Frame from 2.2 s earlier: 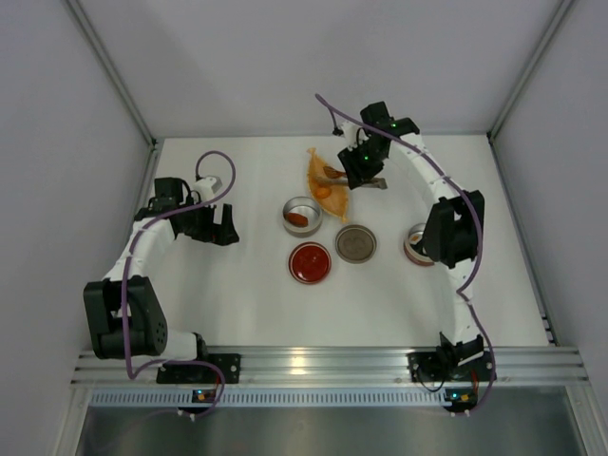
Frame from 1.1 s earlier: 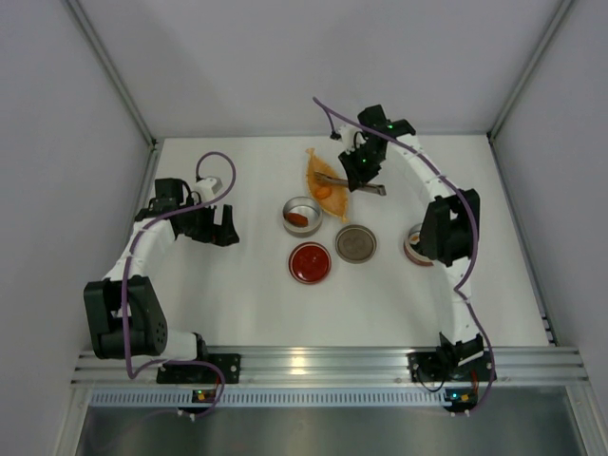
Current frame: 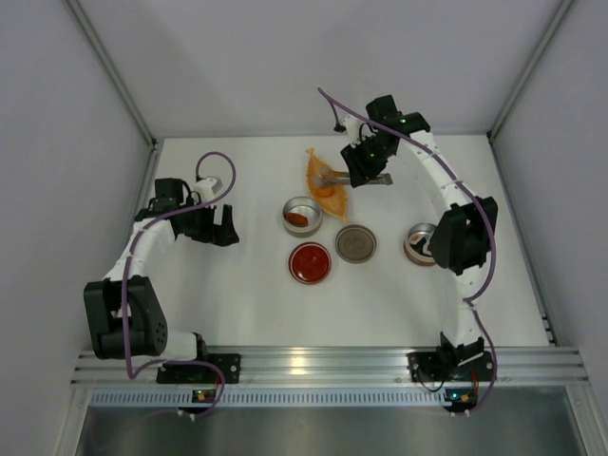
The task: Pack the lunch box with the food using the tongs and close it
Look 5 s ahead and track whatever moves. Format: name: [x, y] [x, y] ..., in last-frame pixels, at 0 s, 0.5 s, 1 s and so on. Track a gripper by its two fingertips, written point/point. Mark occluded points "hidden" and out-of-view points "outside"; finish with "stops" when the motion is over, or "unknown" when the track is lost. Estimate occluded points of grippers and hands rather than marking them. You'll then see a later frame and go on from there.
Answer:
metal tongs: [352, 178] [354, 181] [353, 186] [348, 191] [349, 190] [350, 185] [352, 178] [343, 192] [336, 209] [332, 210] [329, 204]
orange food piece: [326, 190] [326, 190] [326, 189] [325, 186] [326, 185] [327, 180] [324, 172] [310, 189] [303, 208] [304, 212] [304, 213]
robot's right gripper: [353, 186]/[359, 180] [354, 190]/[363, 183] [352, 195]/[363, 188] [346, 198]/[357, 192] [349, 197]/[358, 192] [350, 194]/[358, 190] [352, 184]/[360, 179] [347, 200]/[354, 194] [337, 217]/[343, 210] [334, 215]/[340, 208] [330, 212]/[339, 203]

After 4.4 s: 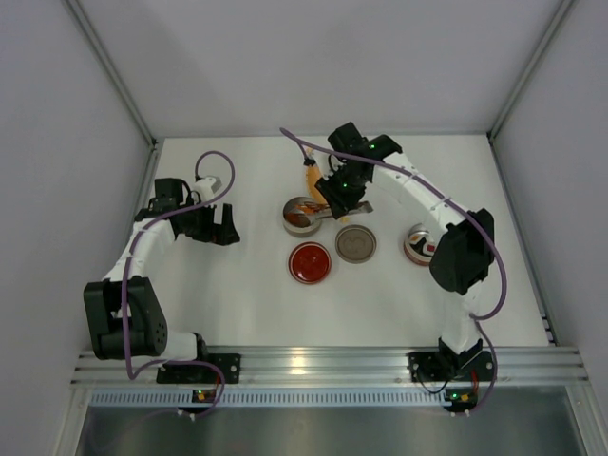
metal tongs: [333, 211] [330, 206] [349, 192] [440, 172] [452, 179] [446, 187] [445, 190] stops
robot's left gripper: [214, 233]/[239, 238] [214, 233]/[239, 238] [214, 233]/[239, 238] [212, 230]/[238, 236] [213, 232]/[238, 238] [214, 234]/[239, 240] [215, 238]/[239, 245] [220, 240]/[242, 250] [222, 245]/[243, 258] stops
robot's right gripper: [336, 217]/[342, 210] [330, 212]/[339, 203] [337, 203]/[342, 197] [461, 173]/[468, 172] [448, 186]/[455, 186] [443, 197]/[456, 196] [437, 206]/[457, 203] [425, 182]/[452, 176] [349, 238]/[359, 238] [326, 254]/[336, 255] [322, 264]/[335, 265]

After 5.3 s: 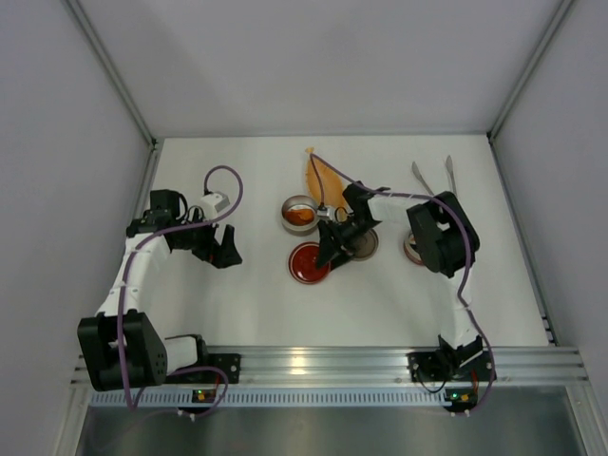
round red lid: [310, 262] [321, 219] [335, 195] [335, 222] [324, 244] [315, 244] [312, 241] [311, 240] [310, 238] [308, 234] [308, 228]
robot's left gripper: [221, 247]/[241, 260] [221, 248]/[242, 260] [222, 227]/[242, 243] [228, 194]/[245, 223] [261, 224]/[269, 258] [294, 224]/[302, 252] [301, 223]/[312, 246] [305, 225]/[315, 248] [309, 249]/[305, 270] [286, 213]/[298, 241] [294, 216]/[305, 243]
robot's right gripper: [316, 268]/[326, 271] [322, 269]/[325, 269] [360, 185]/[363, 178] [348, 233]/[347, 230] [343, 235]/[344, 235] [329, 235]/[329, 234] [328, 234]/[328, 233] [327, 231]/[327, 230] [327, 229]/[328, 228] [325, 224]/[325, 223] [325, 219]/[326, 218]

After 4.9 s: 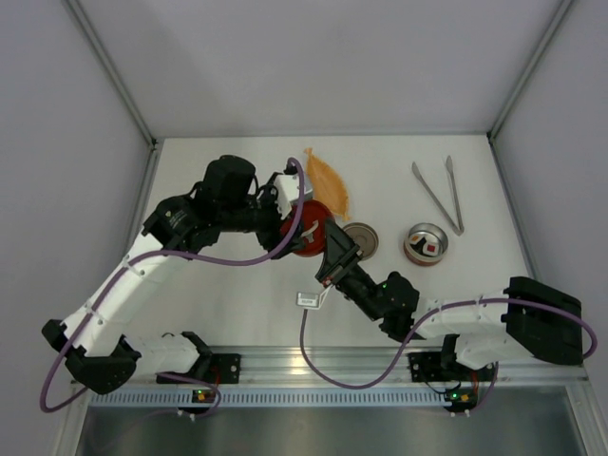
round red lid: [308, 228] [308, 228] [308, 231] [314, 244] [322, 257] [328, 264] [328, 263] [330, 260] [381, 246] [432, 236] [440, 236]
robot's left gripper: [293, 215]/[306, 245] [296, 220]/[301, 231] [302, 230]/[302, 231] [305, 244]/[305, 245] [316, 258]/[316, 260] [320, 259]/[320, 261] [320, 259]/[320, 260] [322, 254]/[321, 262] [270, 196]/[280, 222] [272, 200]/[283, 221] [273, 202]/[283, 223]
robot's right gripper: [325, 219]/[326, 218] [325, 219]/[326, 218] [333, 214]/[336, 200] [373, 225]/[393, 188] [350, 252]/[355, 229] [334, 264]/[336, 247] [325, 264]/[327, 250] [324, 256]/[325, 255] [425, 217]/[425, 217] [450, 226]/[450, 226] [439, 229]/[440, 229]

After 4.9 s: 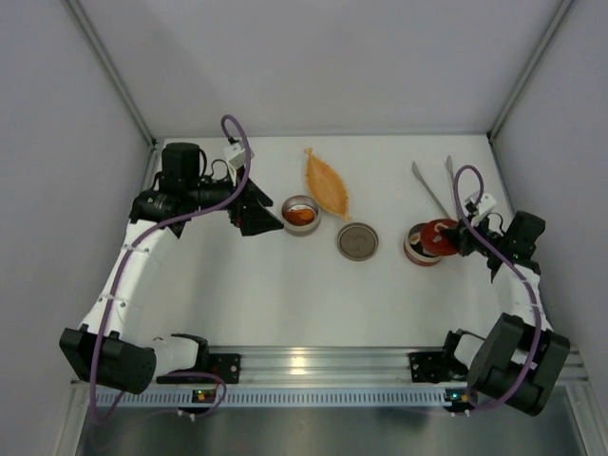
round red lid: [441, 237] [436, 232] [432, 226] [429, 234] [428, 238] [430, 240] [433, 242] [436, 242] [434, 236] [433, 229] [438, 227]
robot's right gripper: [442, 229]/[443, 229] [435, 221]/[436, 220] [431, 219]/[431, 218] [426, 233]/[426, 232] [429, 235]/[430, 234] [431, 239]/[433, 235] [435, 236]/[435, 236] [435, 240]/[436, 235] [435, 239]/[435, 239] [424, 222]/[424, 221] [437, 225]/[437, 224]

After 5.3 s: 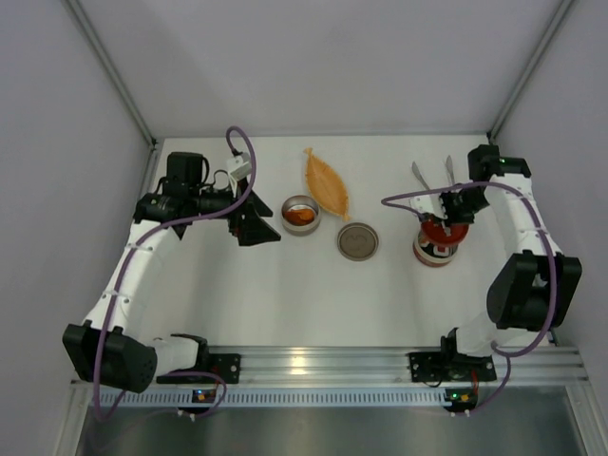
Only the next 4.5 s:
round red lid: [445, 227] [442, 236] [440, 240] [438, 241] [440, 236] [440, 237] [438, 239] [437, 236] stops
red and steel lunch box: [435, 245] [435, 245] [435, 245] [436, 245] [438, 240] [439, 240] [437, 242] [432, 247] [426, 252] [424, 255]
robot's right gripper: [442, 224]/[441, 223] [439, 233]/[439, 233] [438, 239]/[438, 238] [436, 241]/[436, 241] [439, 233]/[439, 233] [441, 235]/[441, 235] [434, 239]/[434, 239] [418, 245]/[418, 244] [418, 255]/[418, 254] [437, 238]/[437, 237]

